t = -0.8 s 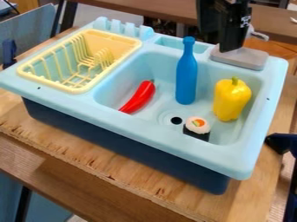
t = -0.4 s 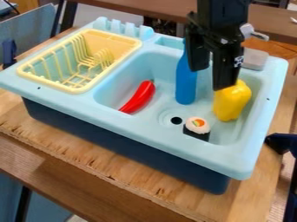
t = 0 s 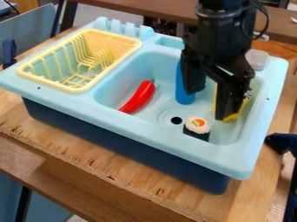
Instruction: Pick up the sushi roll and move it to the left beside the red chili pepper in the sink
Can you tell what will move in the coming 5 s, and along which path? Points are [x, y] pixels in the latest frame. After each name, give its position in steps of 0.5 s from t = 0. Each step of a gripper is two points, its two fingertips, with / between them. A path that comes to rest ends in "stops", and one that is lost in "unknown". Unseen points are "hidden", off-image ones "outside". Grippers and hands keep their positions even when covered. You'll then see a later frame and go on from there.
sushi roll: [197, 129] [197, 129] [197, 129] [197, 129] [197, 129] [197, 129] [194, 128] [182, 113] [155, 100] [148, 106] [161, 114]
black robot gripper: [194, 92]/[226, 118] [172, 83]/[202, 107] [172, 89]/[204, 110] [184, 106]/[216, 126] [183, 119]/[213, 135] [180, 127]/[206, 139] [182, 130]/[201, 139] [168, 112]/[186, 122] [141, 98]/[158, 108] [134, 105]/[151, 114] [148, 115]/[165, 124]

